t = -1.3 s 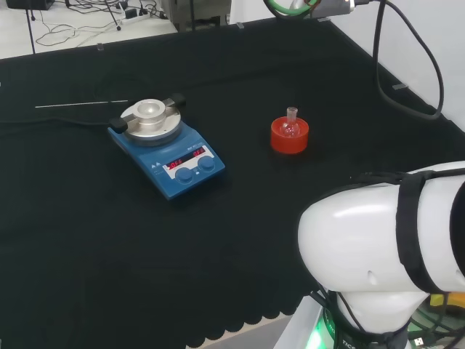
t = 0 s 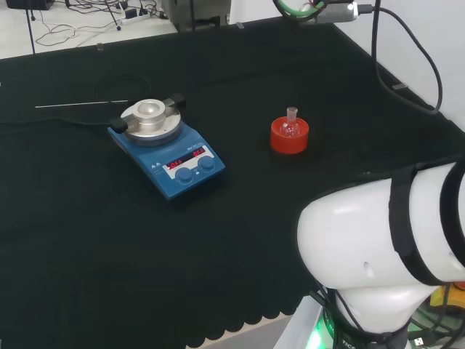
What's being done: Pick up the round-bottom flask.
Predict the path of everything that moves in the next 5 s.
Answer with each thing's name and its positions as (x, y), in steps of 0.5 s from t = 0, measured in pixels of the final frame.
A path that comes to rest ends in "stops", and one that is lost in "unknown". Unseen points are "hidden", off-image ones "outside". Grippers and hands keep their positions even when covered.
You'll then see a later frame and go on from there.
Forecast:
robot's hand: outside outside (283, 19) (296, 55) (298, 75) (299, 92) (298, 101) (296, 105) (294, 108) (291, 112) (291, 113)

